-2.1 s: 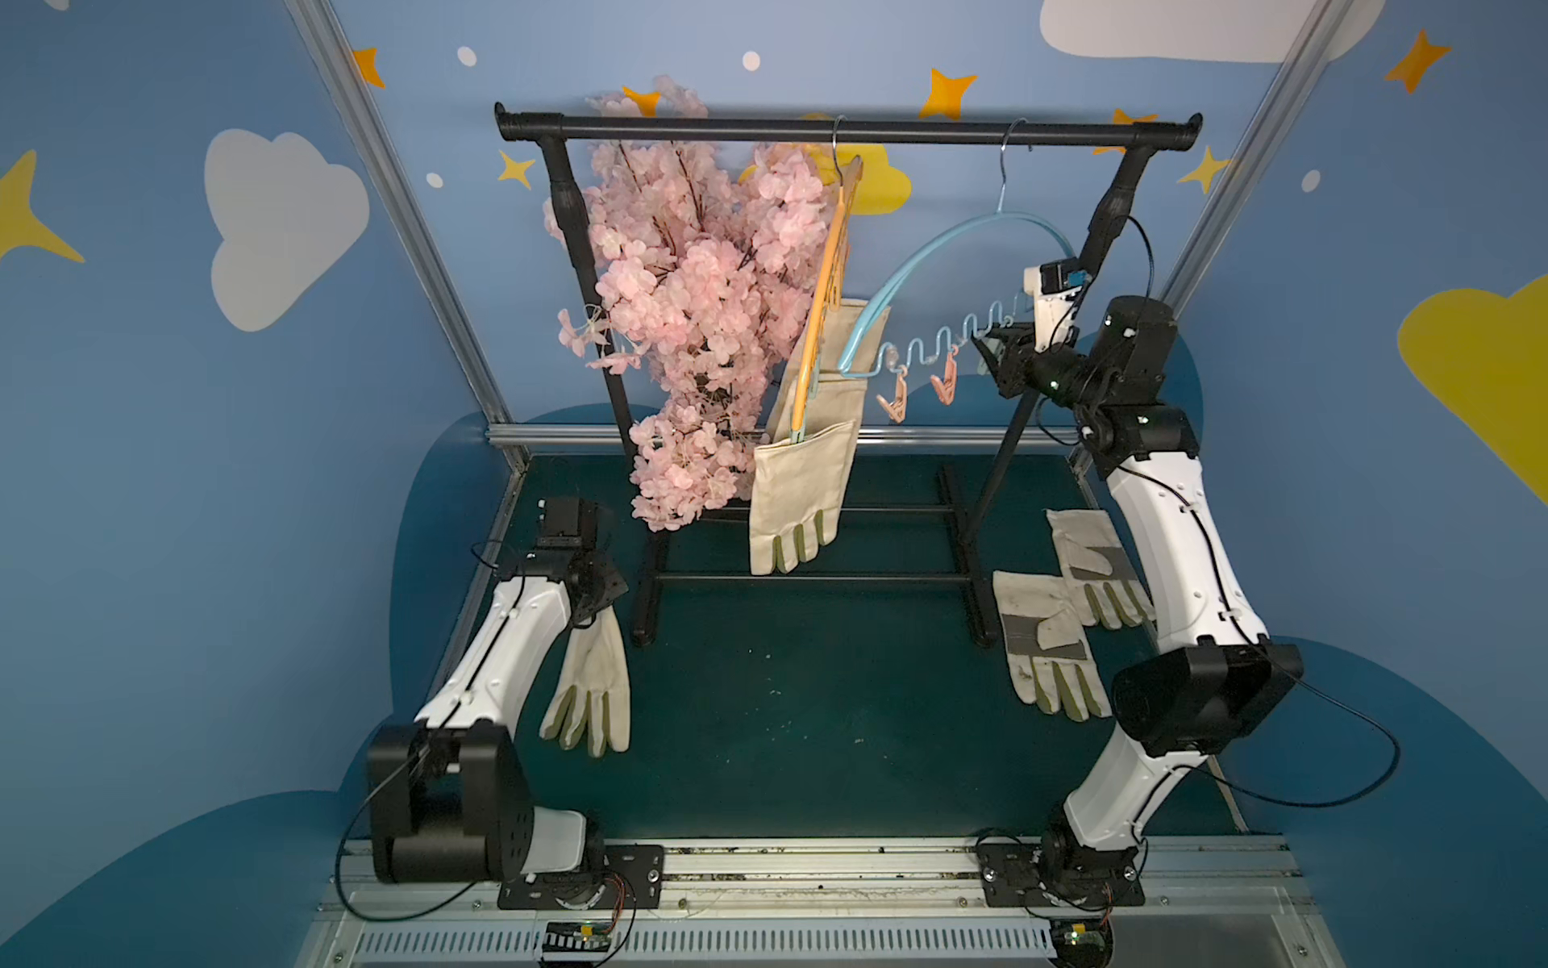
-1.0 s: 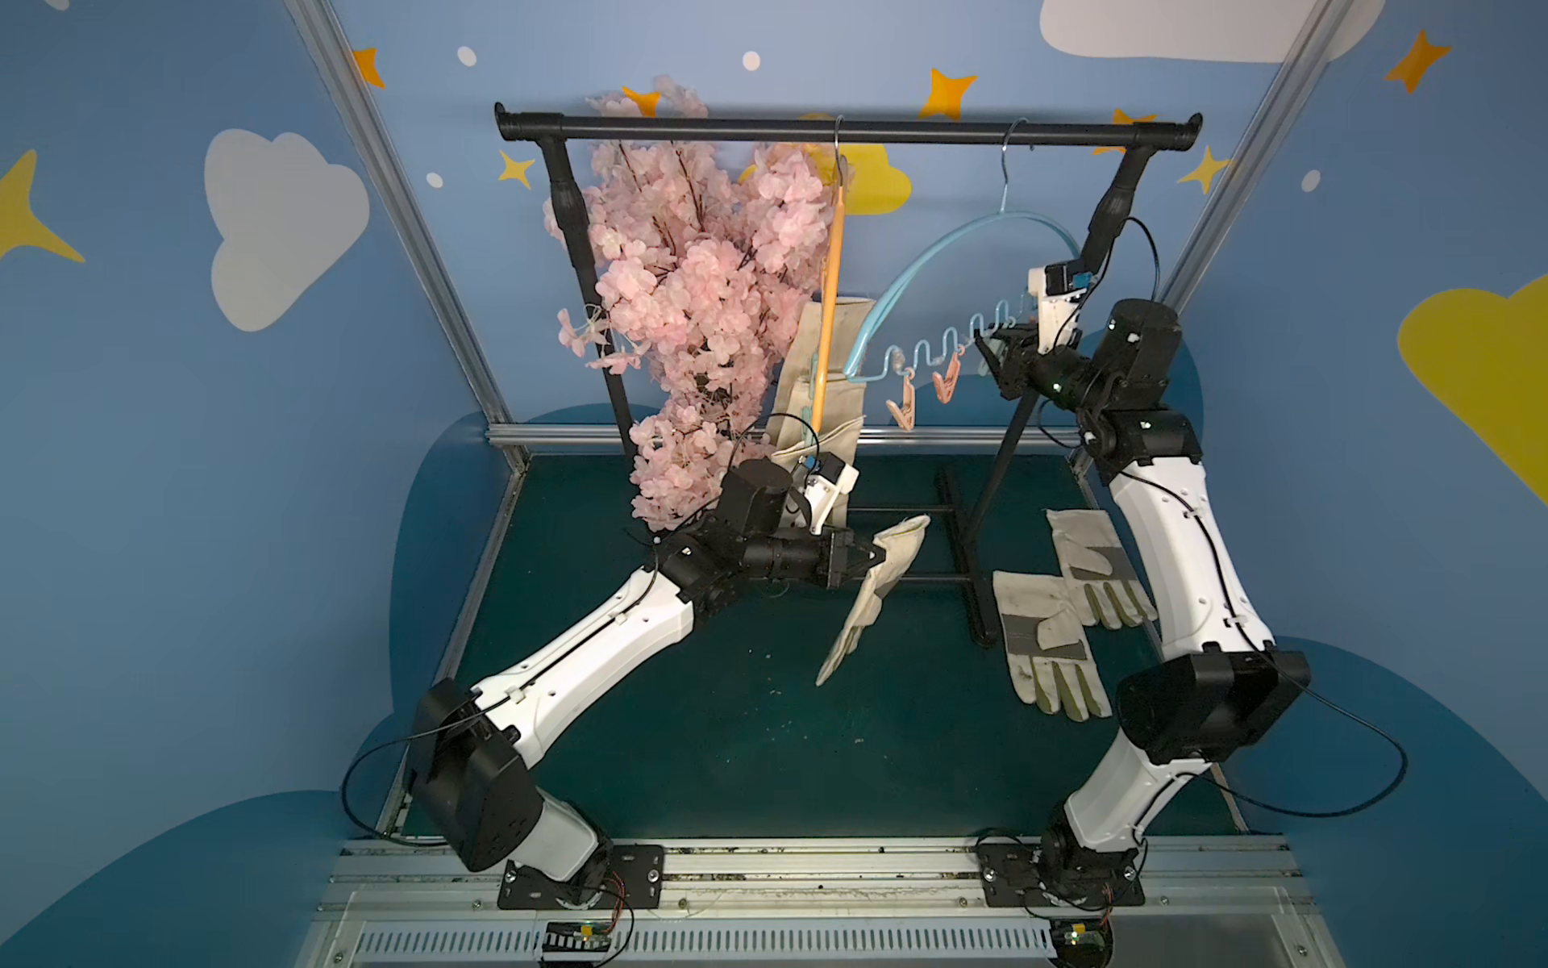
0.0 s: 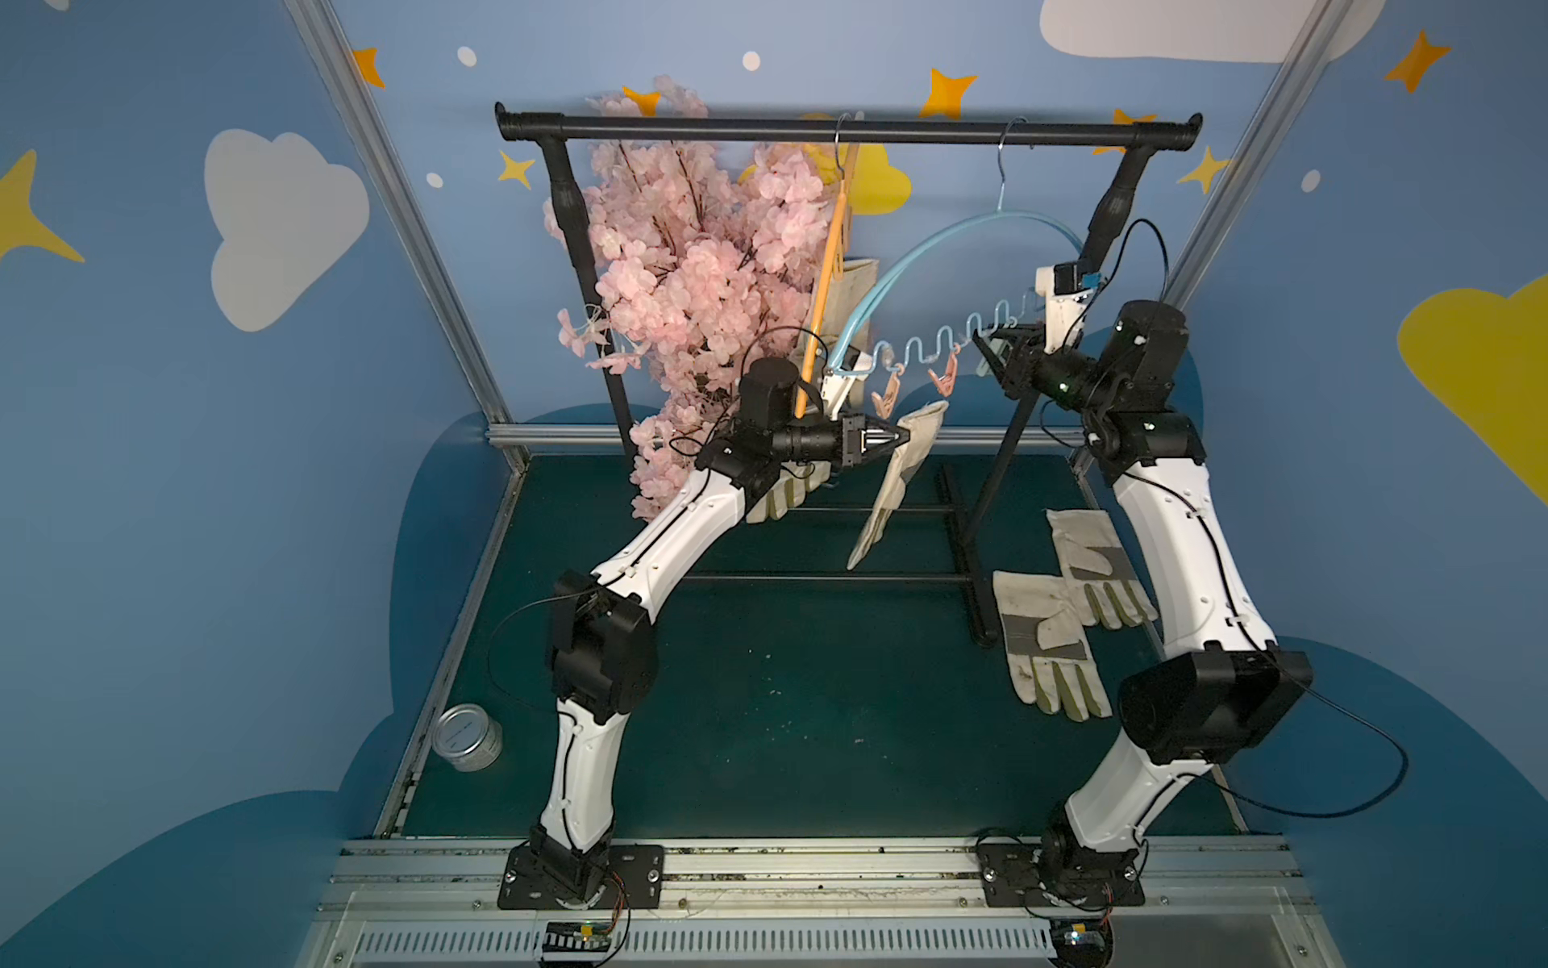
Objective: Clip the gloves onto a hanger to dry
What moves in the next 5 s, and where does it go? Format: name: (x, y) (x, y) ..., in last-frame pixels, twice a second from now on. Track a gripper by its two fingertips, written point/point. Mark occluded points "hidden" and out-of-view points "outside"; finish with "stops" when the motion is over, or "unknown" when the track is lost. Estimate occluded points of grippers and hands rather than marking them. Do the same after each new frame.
beige and grey work glove: (897, 482) (925, 478) (926, 477) (934, 465) (936, 460) (927, 467) (925, 472) (928, 474) (934, 475) stops
orange clip hanger: (825, 281) (847, 279) (866, 276) (866, 276) (885, 278) (877, 280) stops
cream glove with green fingers: (791, 460) (815, 465) (822, 455) (820, 445) (830, 445) (824, 459) (828, 471) (835, 480) (840, 484) stops
cream glove with green fingers: (835, 346) (855, 351) (893, 346) (876, 353) (929, 361) (899, 359) (875, 371) (858, 387) stops
robot's left gripper: (908, 438)/(909, 438) (931, 420)/(931, 420) (932, 420)/(932, 420) (936, 409)/(937, 409) (941, 400)/(941, 400) (939, 407)/(939, 408) (948, 421)/(948, 421) (951, 421)/(952, 422) (958, 420)/(959, 421) stops

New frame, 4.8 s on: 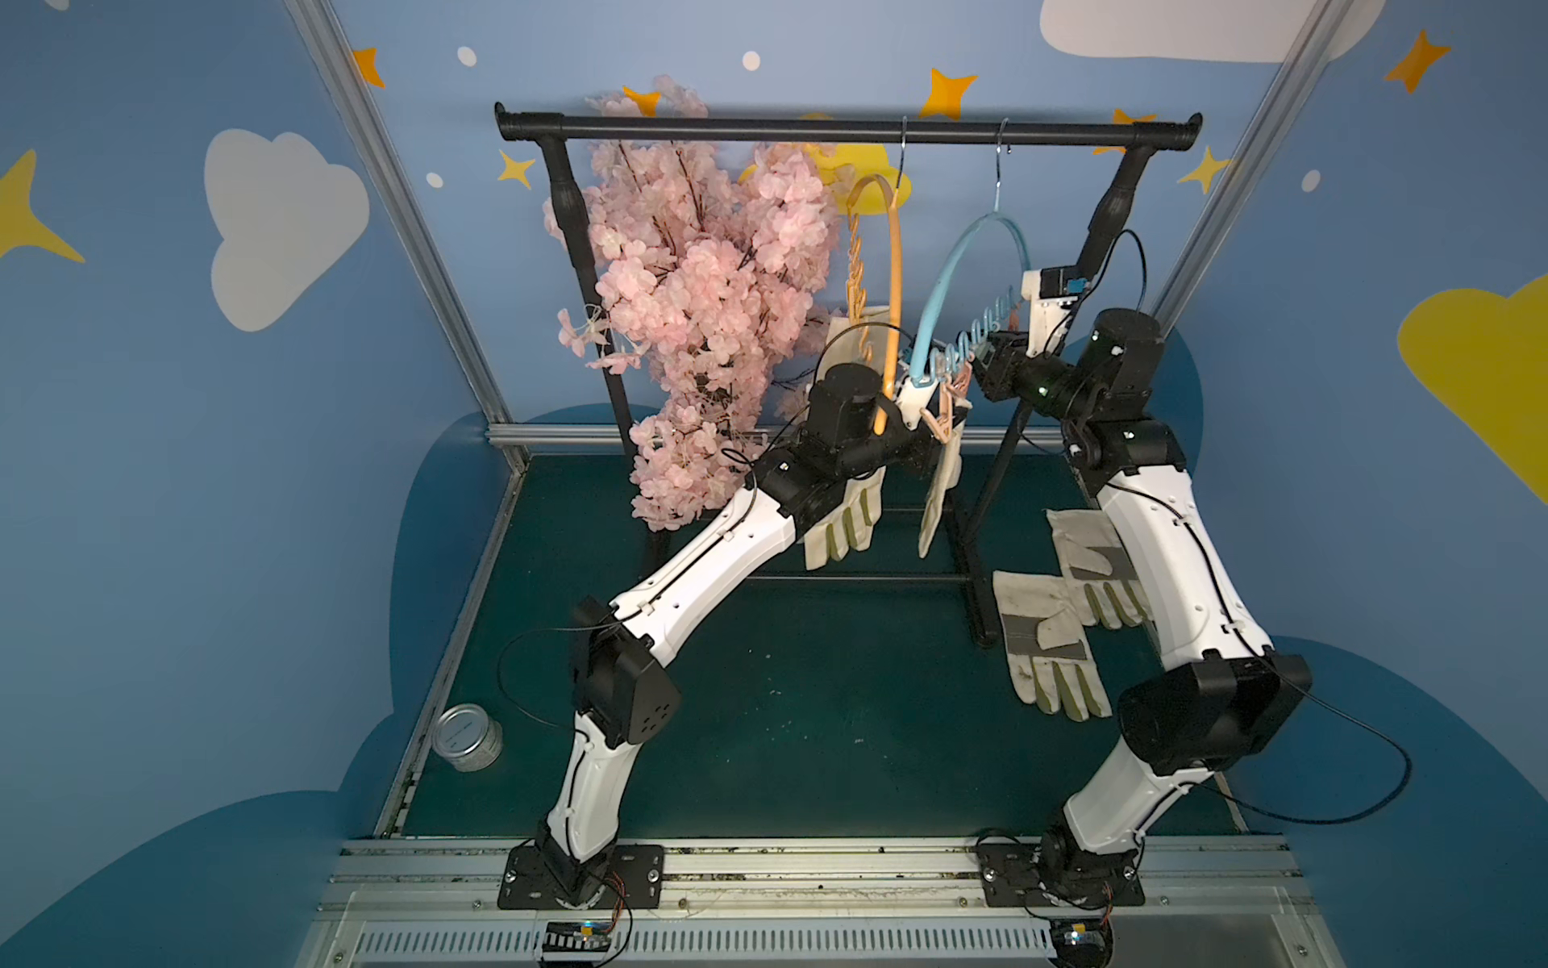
beige and grey work glove: (943, 477) (942, 477) (941, 477) (943, 477) (947, 473) (949, 457) (950, 439) (951, 421) (908, 404) (877, 395) (878, 416)
blue clip hanger: (972, 295) (971, 295) (970, 295) (974, 295) (984, 295) (974, 294) (959, 292) (943, 290) (900, 293) (885, 295) (907, 299)
cream glove with green fingers: (847, 491) (849, 495) (850, 495) (853, 495) (854, 498) (850, 498) (845, 497) (839, 496) (822, 482) (827, 481) (878, 496)
robot's left gripper: (963, 412)/(964, 413) (963, 417)/(964, 418) (962, 423)/(963, 423) (965, 421)/(966, 422) (970, 413)/(971, 413) (966, 423)/(967, 423) (945, 427)/(971, 450) (898, 468)/(942, 500) (863, 519)/(908, 546) (892, 520)/(932, 549) (908, 505)/(947, 537)
robot's right gripper: (958, 338)/(968, 336) (959, 337)/(970, 336) (957, 337)/(968, 336) (953, 342)/(964, 341) (949, 346)/(961, 344) (940, 352)/(972, 348) (957, 353)/(995, 349) (989, 407)/(1030, 407) (1018, 505)/(1053, 516) (990, 443)/(1025, 444) (979, 445)/(1014, 445)

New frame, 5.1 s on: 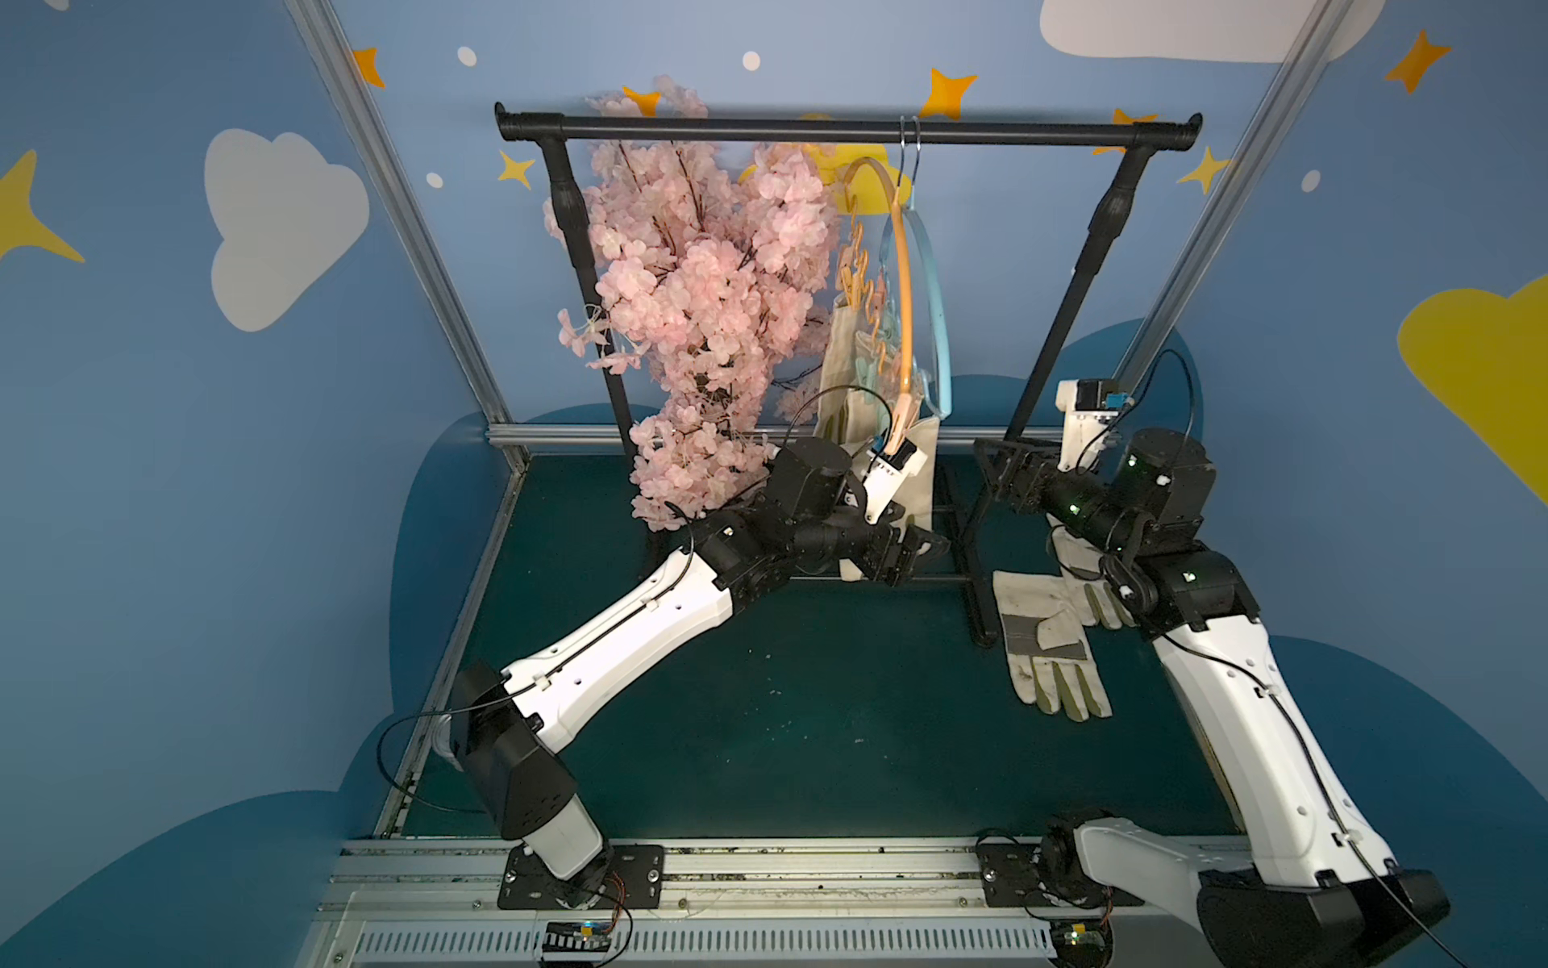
beige and grey work glove: (880, 423) (871, 411) (876, 416) (876, 416) (876, 416) (897, 408) (933, 411) stops
blue clip hanger: (909, 300) (919, 305) (929, 302) (927, 305) (928, 303) (952, 300) (997, 293) stops
orange clip hanger: (876, 286) (868, 283) (880, 283) (876, 283) (876, 283) (880, 277) (880, 269) (878, 253) (864, 230) (866, 226) (862, 217)
cream glove with green fingers: (893, 499) (878, 474) (895, 489) (886, 493) (885, 496) (898, 494) (891, 494) (877, 492) (841, 461) (861, 475) (847, 454)
cream glove with green fingers: (839, 387) (813, 390) (825, 394) (825, 392) (827, 392) (825, 392) (836, 380) (827, 362) (826, 339) (840, 335) (835, 319)
robot's left gripper: (907, 515)/(946, 549) (880, 561)/(920, 593) (869, 534)/(912, 564) (871, 482)/(913, 506) (873, 480)/(916, 504) (909, 445)/(951, 468) (974, 416)/(1018, 441) (959, 395)/(1003, 417) (923, 381)/(967, 404) (927, 363)/(972, 393) (928, 357)/(970, 388)
robot's right gripper: (975, 445)/(1011, 444) (959, 438)/(996, 434) (1000, 392)/(1042, 381) (987, 343)/(1025, 326) (964, 343)/(982, 337) (1010, 334)/(1019, 331) (1063, 333)/(1073, 331) stops

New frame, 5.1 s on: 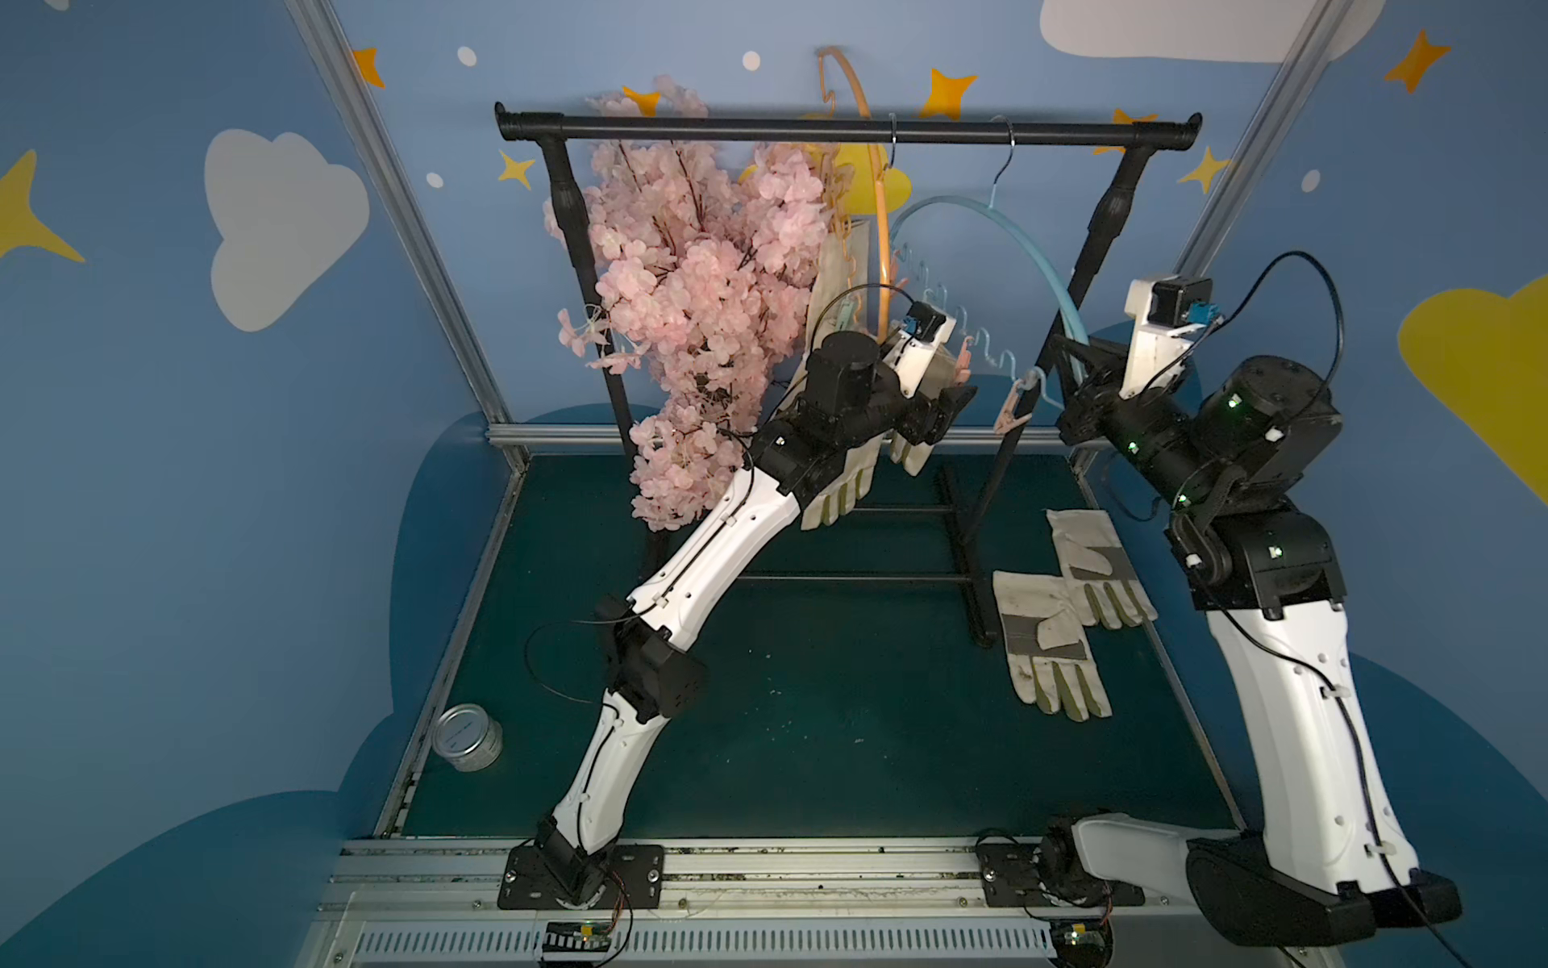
orange clip hanger: (861, 215) (854, 215) (849, 218) (843, 226) (838, 227) (833, 225) (827, 230) (822, 235) (820, 242) stops
cream glove with green fingers: (844, 450) (868, 472) (859, 460) (871, 470) (868, 466) (868, 461) (883, 474) (888, 465) (900, 472) stops
cream glove with green fingers: (835, 317) (830, 315) (830, 319) (818, 332) (814, 333) (811, 330) (805, 339) (801, 346) (793, 353) (784, 363) (784, 363)
robot's left gripper: (930, 356)/(971, 388) (940, 350)/(976, 381) (948, 355)/(979, 383) (959, 356)/(981, 377) (958, 356)/(982, 378) (947, 352)/(977, 377) (955, 353)/(979, 374) stops

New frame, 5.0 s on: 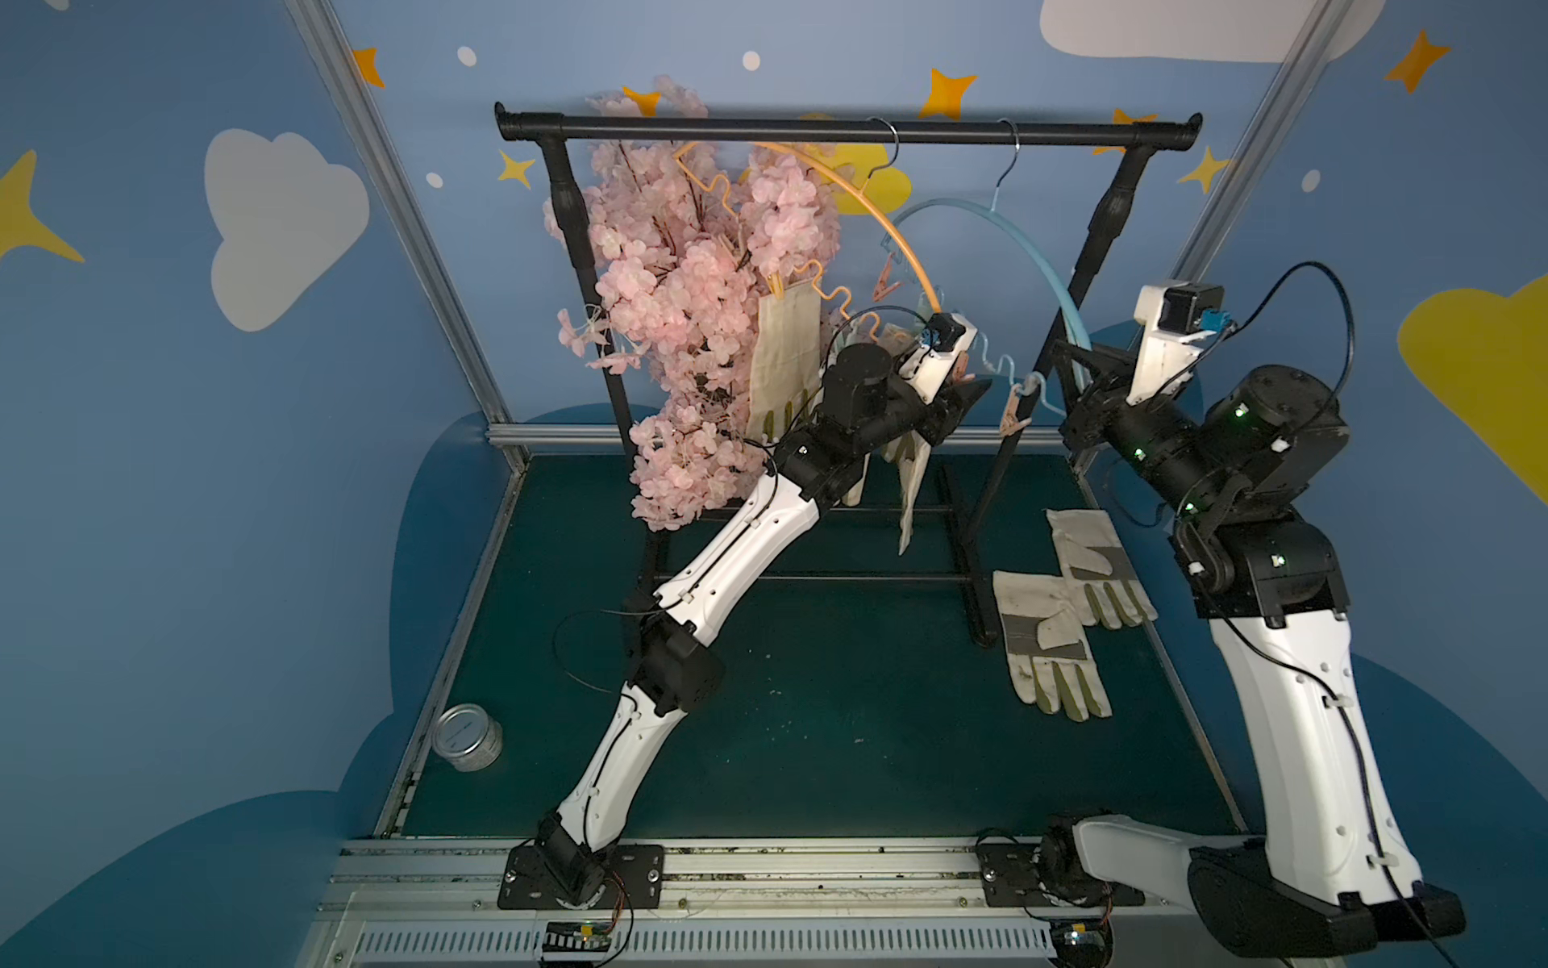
beige and grey work glove: (914, 421) (914, 421) (914, 421) (914, 421) (907, 419) (909, 421) (921, 422) (949, 426) (926, 429) (912, 421) (934, 421)
beige and grey work glove: (1047, 644) (1047, 644) (1047, 644) (1047, 644) (1047, 644) (1047, 644) (1047, 644) (1047, 644) (1047, 644) (1047, 644) (1029, 600)
robot's right gripper: (1054, 346)/(1062, 344) (1054, 348)/(1062, 346) (1054, 348)/(1062, 346) (1053, 348)/(1061, 346) (1048, 349)/(1067, 344) (1076, 386)/(1128, 381) (1166, 491)/(1194, 509) (1045, 541)/(1063, 554) (994, 576)/(1019, 587) (987, 575)/(1018, 587) (1014, 598)/(1016, 598)

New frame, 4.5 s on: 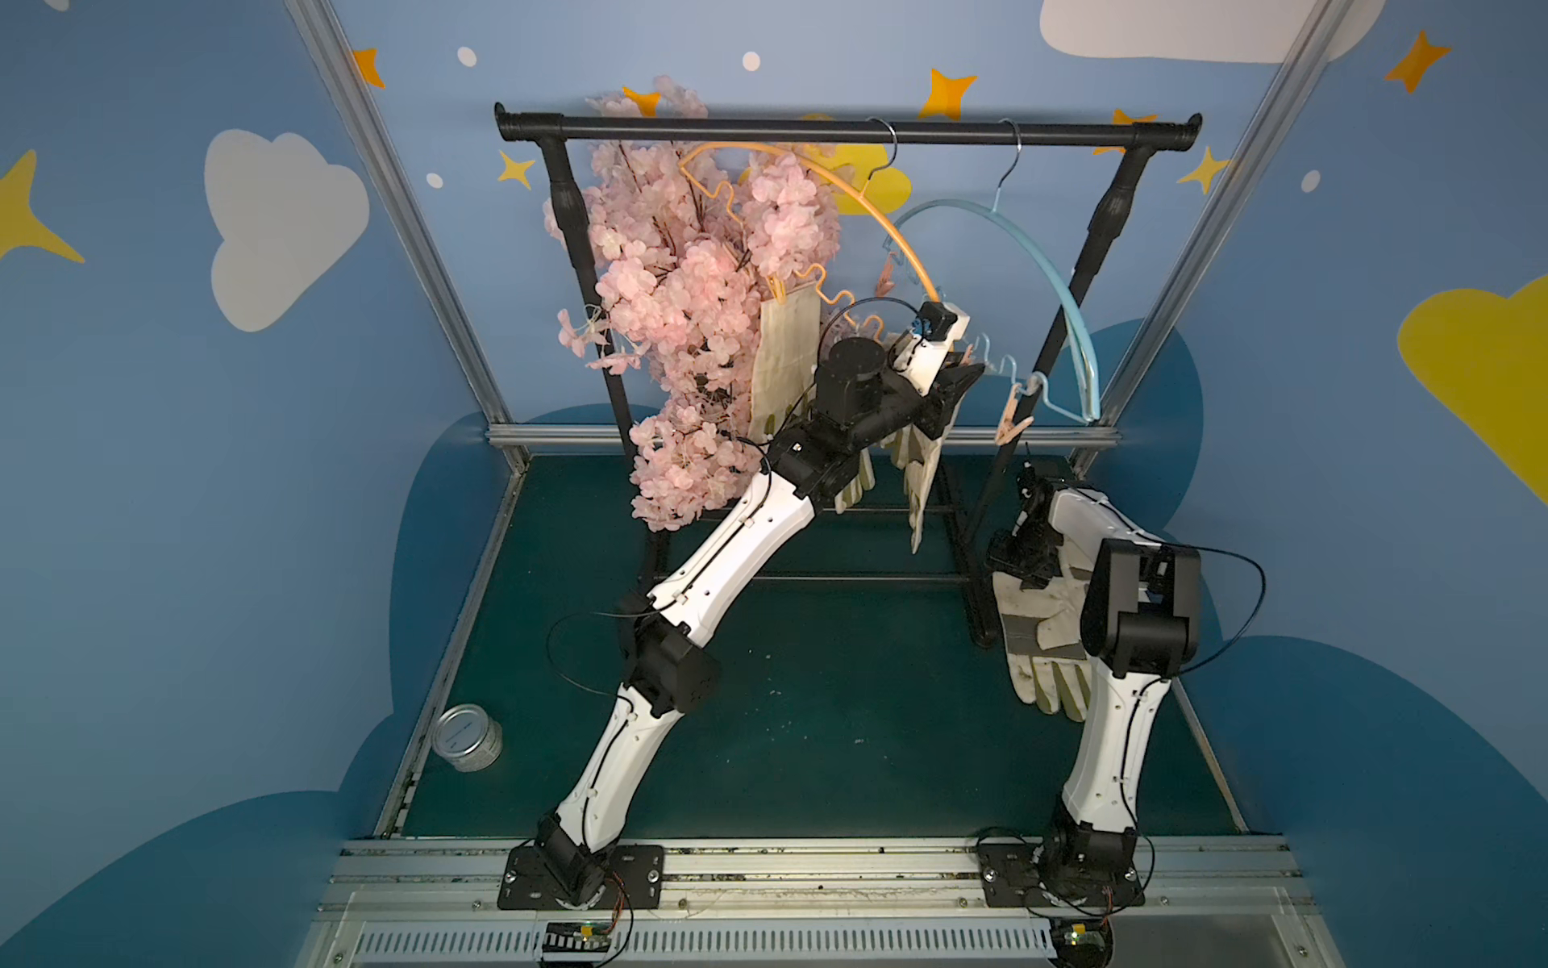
beige and grey work glove: (912, 421) (934, 421) (955, 421) (922, 425) stops
beige and grey work glove: (1047, 644) (1029, 600) (1011, 557) (930, 533) (945, 497) (956, 488) (963, 479) (959, 479) (958, 478) (962, 474) (947, 472)
robot's left gripper: (968, 356)/(980, 366) (967, 356)/(979, 366) (967, 356)/(979, 365) (969, 356)/(981, 363) (982, 359)/(994, 366) (985, 361)/(998, 368) (986, 361)/(998, 368) (988, 362)/(1000, 369) (988, 365)/(999, 371) (987, 362)/(1010, 377) (980, 359)/(1017, 382)
robot's right gripper: (987, 575)/(1018, 587) (1014, 598)/(1016, 598) (1007, 535)/(1009, 535) (939, 500)/(941, 499) (945, 463)/(947, 462) (975, 432)/(977, 431) (970, 431)/(972, 430) (970, 424)/(972, 423) (982, 418)/(984, 417) (987, 406)/(990, 405) (973, 437)/(1000, 422)

